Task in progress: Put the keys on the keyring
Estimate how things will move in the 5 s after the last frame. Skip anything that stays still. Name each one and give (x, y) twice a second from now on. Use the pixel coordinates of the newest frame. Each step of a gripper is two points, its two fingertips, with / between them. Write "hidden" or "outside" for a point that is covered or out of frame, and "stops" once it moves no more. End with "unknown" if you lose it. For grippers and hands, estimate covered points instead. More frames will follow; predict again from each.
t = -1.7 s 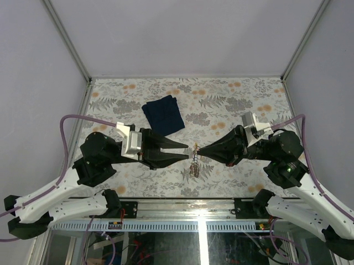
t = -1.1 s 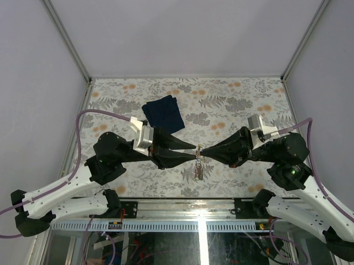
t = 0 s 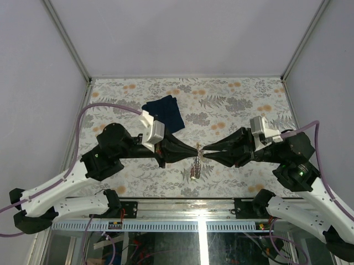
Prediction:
large metal keyring with colorful tagged keys: (196, 162) (190, 164) (185, 165) (187, 163) (187, 164) (191, 166) (192, 169) (193, 171) (195, 168) (197, 160) (200, 161)
robot's left gripper: (199, 152)/(199, 152) (191, 152)/(191, 152) (185, 155)/(185, 155) (186, 155)/(186, 155) (185, 156)/(185, 158) (185, 155)/(185, 163) (191, 155)/(190, 163) (192, 158)/(192, 160) (193, 158)/(193, 158) (197, 154)/(197, 154) (197, 153)/(197, 158)
robot's right gripper: (203, 153)/(203, 147) (201, 154)/(201, 147) (190, 156)/(190, 149) (187, 157)/(186, 152) (188, 155)/(188, 155) (192, 156)/(192, 156) (194, 159)/(194, 159) (195, 158)/(195, 158) (198, 155)/(198, 155) (201, 147)/(201, 147) (202, 147)/(202, 147)

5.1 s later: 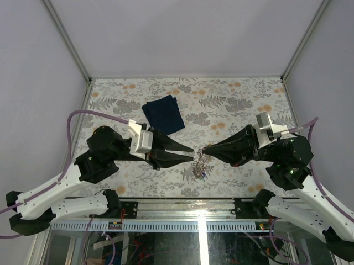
large metal keyring with colorful tagged keys: (201, 162) (201, 164) (201, 163) (204, 165) (200, 162) (193, 160) (192, 161) (193, 165) (196, 167) stops
robot's left gripper: (195, 152)/(195, 158) (199, 148)/(199, 155) (203, 149)/(202, 155) (205, 154)/(205, 154) (202, 151)/(202, 151) (194, 154)/(194, 154) (192, 156)/(192, 156) (192, 154)/(193, 156) (189, 154)/(189, 160) (194, 154)/(194, 160) (196, 160)/(196, 160)
robot's right gripper: (203, 149)/(203, 149) (204, 151)/(204, 151) (204, 151)/(204, 151) (204, 152)/(204, 152) (209, 153)/(209, 145) (198, 155)/(198, 148) (194, 156)/(194, 150) (194, 154)/(194, 154) (199, 156)/(199, 156) stops

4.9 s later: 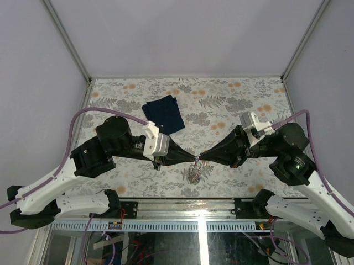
large metal keyring with colorful tagged keys: (195, 168) (197, 165) (198, 161) (198, 157) (197, 157) (199, 155) (208, 156) (217, 158) (220, 160) (222, 162) (224, 163)
robot's left gripper: (196, 160)/(196, 160) (196, 159)/(196, 159) (197, 155)/(197, 155) (197, 149)/(197, 149) (196, 148)/(196, 148) (193, 137)/(195, 146) (187, 118)/(196, 130) (161, 113)/(177, 119) (155, 117)/(172, 120) (148, 122)/(166, 123) (145, 122)/(164, 121)
robot's right gripper: (200, 156)/(200, 156) (201, 153)/(201, 153) (201, 147)/(201, 147) (200, 140)/(200, 140) (197, 140)/(197, 140) (200, 142)/(200, 142) (216, 137)/(216, 137) (224, 142)/(224, 142) (218, 150)/(218, 150) (209, 151)/(213, 149) (202, 136)/(218, 130)

